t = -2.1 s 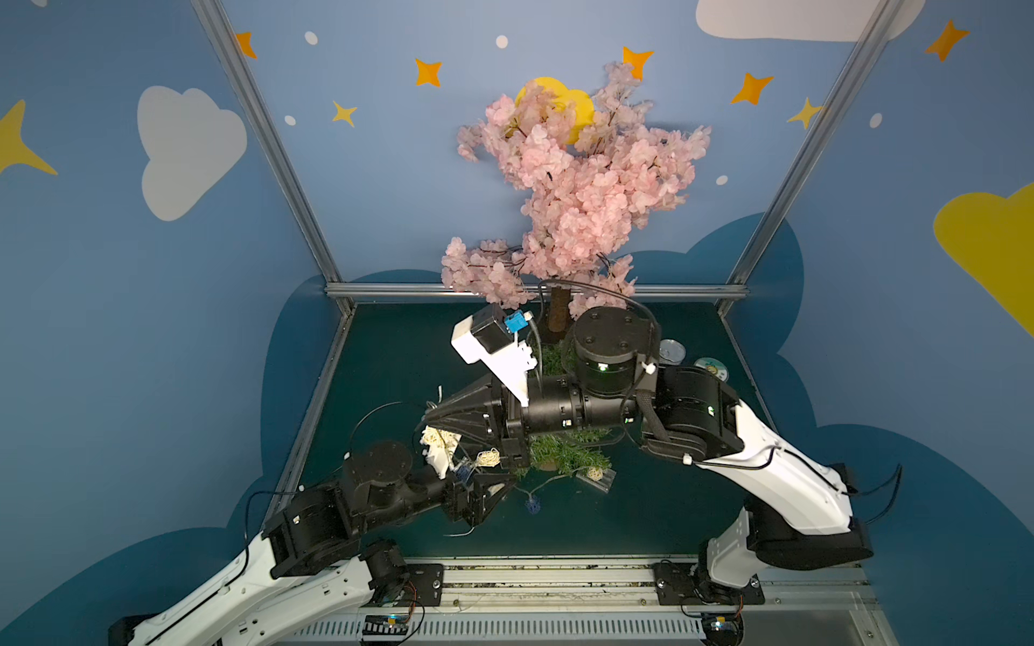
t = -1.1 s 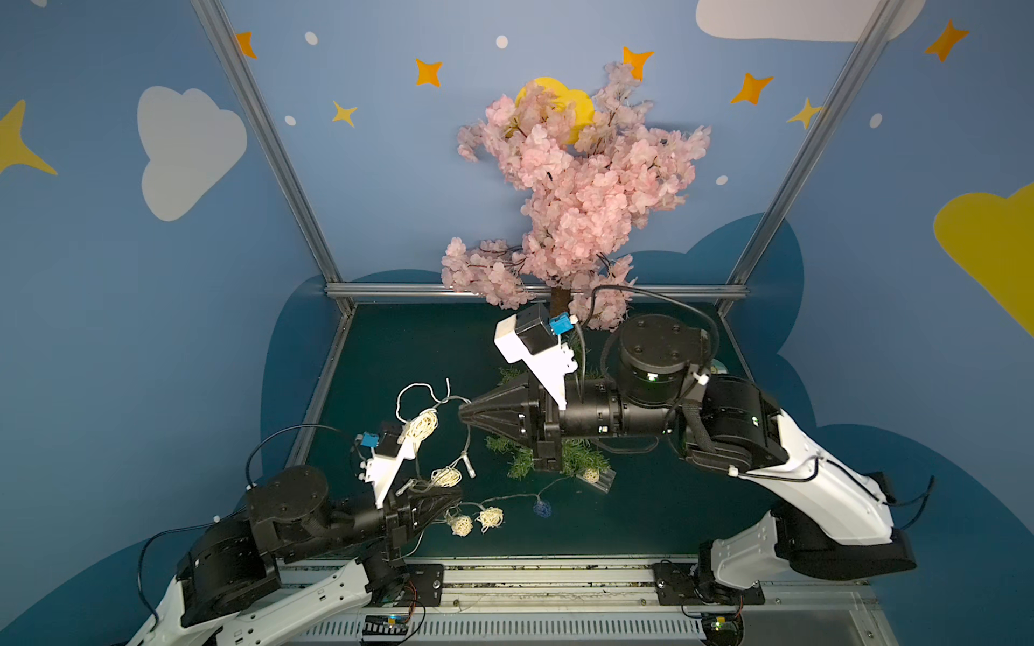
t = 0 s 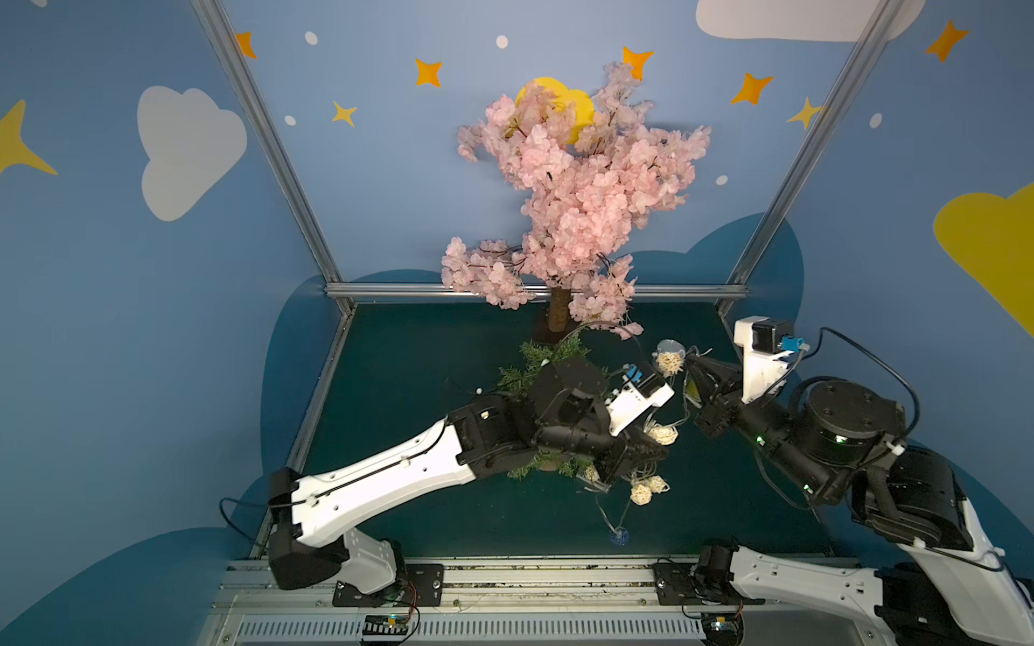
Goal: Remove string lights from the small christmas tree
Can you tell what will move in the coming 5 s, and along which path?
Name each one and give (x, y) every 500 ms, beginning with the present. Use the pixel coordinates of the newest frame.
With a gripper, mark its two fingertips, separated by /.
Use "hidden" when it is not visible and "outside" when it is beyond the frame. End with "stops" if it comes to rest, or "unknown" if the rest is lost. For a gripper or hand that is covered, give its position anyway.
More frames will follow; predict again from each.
rattan ball string lights: (646, 455) (666, 413) (643, 404) (628, 401) (634, 401) (640, 401) (638, 406) (627, 425) stops
left gripper: (666, 454)/(662, 460) (690, 383)/(687, 389) (679, 360)/(675, 367) (660, 340)/(657, 347) (667, 340)/(663, 347) (672, 347)/(669, 354) (676, 348)/(670, 360) (671, 333)/(658, 356) (655, 317)/(640, 343) (633, 322)/(617, 352) (579, 353)/(566, 384)
right gripper: (687, 359)/(685, 365) (704, 355)/(701, 371) (690, 365)/(687, 384) (685, 397)/(682, 412) (652, 444)/(650, 454) (635, 436)/(633, 444) (628, 437)/(627, 445) (631, 425)/(630, 433) (627, 421)/(626, 429) (631, 431)/(629, 439) (637, 428)/(635, 436)

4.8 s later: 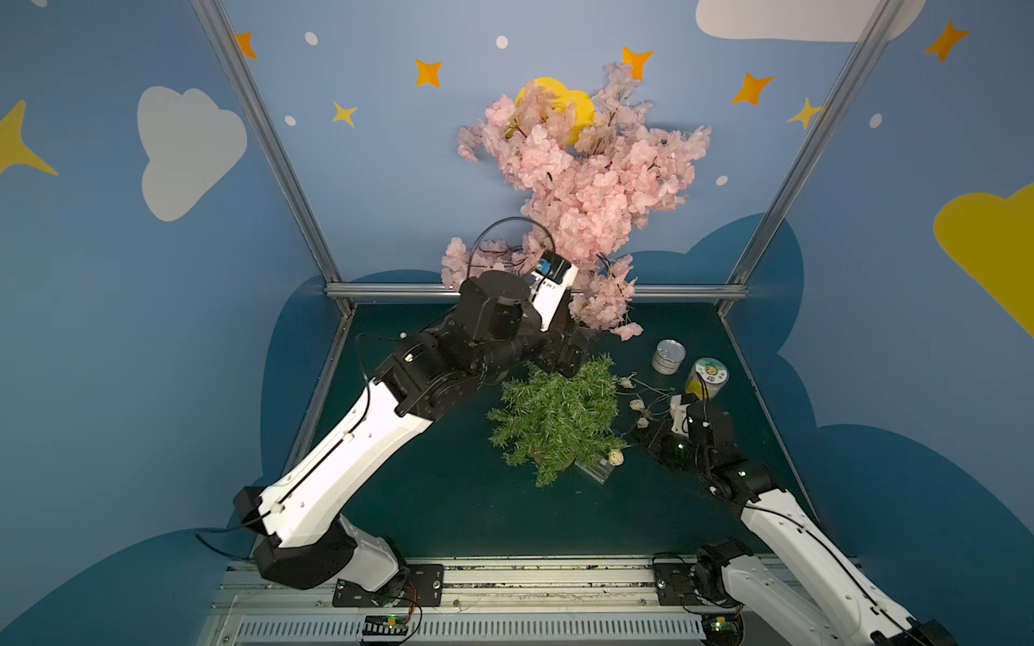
left gripper: (598, 338)/(583, 368) (541, 384)/(532, 415) (515, 405)/(511, 439) (472, 415)/(470, 450) (482, 425)/(478, 459) (505, 435)/(498, 468) (523, 443)/(514, 475) (520, 443)/(511, 473) (516, 444)/(508, 475) (512, 446)/(504, 476) (509, 448)/(502, 477)
right gripper: (635, 434)/(633, 443) (640, 415)/(638, 422) (666, 410)/(664, 418) (678, 406)/(676, 416) (665, 402)/(664, 415) (647, 399)/(645, 414) (625, 396)/(624, 413) (618, 392)/(620, 407) (620, 367)/(619, 381) (619, 381)/(620, 398) (615, 396)/(618, 411)

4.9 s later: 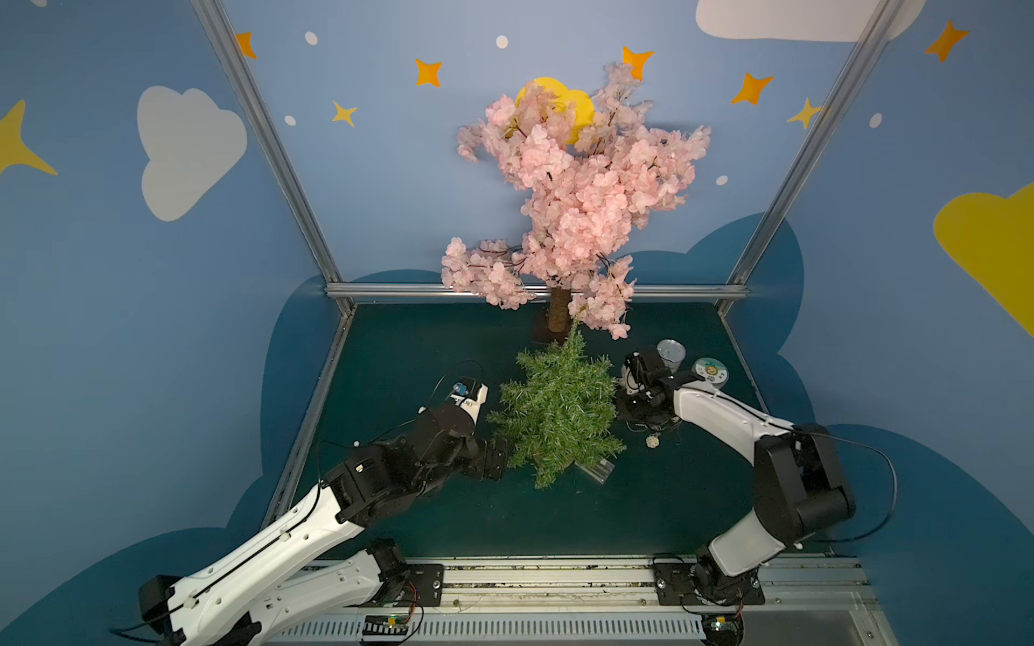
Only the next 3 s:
rattan ball string lights: (635, 430) (640, 425) (646, 420) (652, 415) (652, 416) (646, 419) (643, 420)
left gripper: (509, 447)/(502, 476) (507, 449)/(501, 478) (506, 451)/(499, 480) (504, 451)/(498, 480) (481, 434)/(477, 468) (455, 419)/(452, 450) (444, 414)/(442, 438)
right gripper: (612, 397)/(616, 413) (626, 390)/(627, 402) (644, 381)/(644, 389) (677, 366)/(677, 376) (686, 371)/(682, 388) (671, 394)/(666, 420) (659, 407)/(656, 432)

